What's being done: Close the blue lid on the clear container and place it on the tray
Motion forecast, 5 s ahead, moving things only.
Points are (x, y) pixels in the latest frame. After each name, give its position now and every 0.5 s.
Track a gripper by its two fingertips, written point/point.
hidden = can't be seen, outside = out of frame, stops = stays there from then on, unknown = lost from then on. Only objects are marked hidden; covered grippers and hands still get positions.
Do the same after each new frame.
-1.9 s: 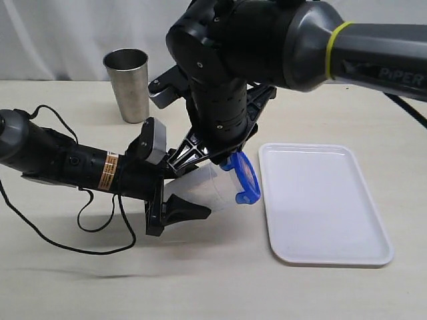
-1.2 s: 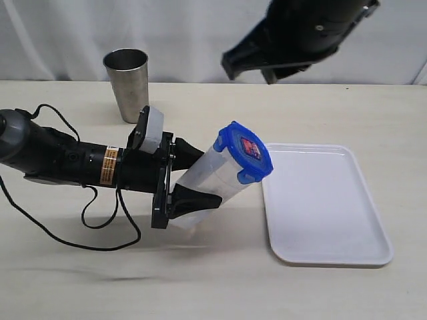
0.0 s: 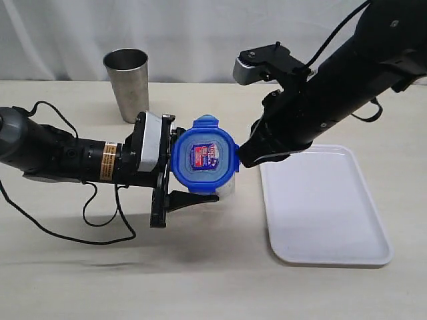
clear plastic container: (210, 171) (207, 173) (206, 173) (206, 175) (205, 176) (205, 177) (204, 177) (209, 170) (202, 153) (222, 137) (272, 134)
blue lid: (205, 157) (204, 170) (202, 171) (202, 173) (201, 176) (201, 178) (200, 180) (210, 157) (204, 124) (234, 121) (296, 124)
robot's left gripper: (222, 153)/(221, 197) (216, 156)/(212, 199) (216, 156)/(212, 200) (216, 158)/(212, 201) (217, 159)/(212, 202) (216, 160)/(212, 203) (216, 158)/(212, 203) (216, 150)/(219, 192) (205, 132)/(216, 167) (220, 123)/(233, 161) (268, 95)/(272, 140)
robot's right gripper: (244, 159)/(246, 158) (213, 141)/(224, 111) (206, 177)/(209, 144) (204, 160)/(208, 129) (205, 169)/(209, 140) (205, 174)/(208, 149) (202, 179)/(207, 156) (205, 137)/(213, 111) (259, 36)/(262, 32) (379, 83)/(383, 79) outside

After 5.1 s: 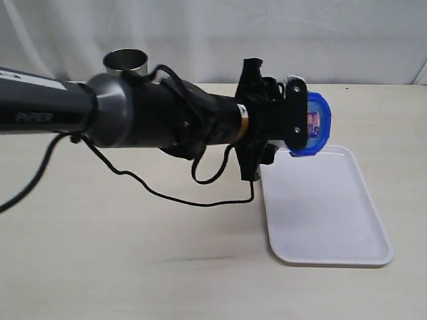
clear plastic container: (284, 133) (291, 134) (298, 134) (306, 148) (370, 139) (378, 138) (369, 141) (362, 149) (356, 159) (352, 167) (351, 167)
blue lid: (309, 124) (316, 149) (322, 174) (348, 177) (399, 119) (398, 104) (383, 104) (375, 113) (367, 123) (363, 132) (365, 132)
robot's left gripper: (280, 99)/(278, 143) (296, 123)/(268, 151) (319, 131)/(282, 152) (323, 135)/(296, 166) (374, 131)/(385, 176) (368, 118)/(391, 153) (368, 118)/(391, 152) (362, 127)/(385, 160) (348, 146)/(370, 176) (349, 146)/(371, 177) (343, 139)/(374, 184)

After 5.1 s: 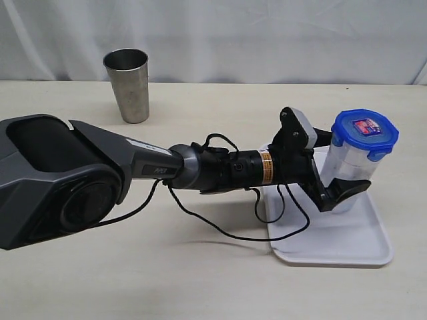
robot's left gripper: (340, 138)/(371, 183) (325, 146)/(345, 191) (276, 133)/(299, 165) (270, 98)/(270, 98) (203, 52)/(203, 52) outside outside outside outside stops
robot's right gripper: outside outside outside outside outside outside (372, 263)/(374, 260) (365, 270)/(367, 268) (405, 226)/(408, 223) outside outside

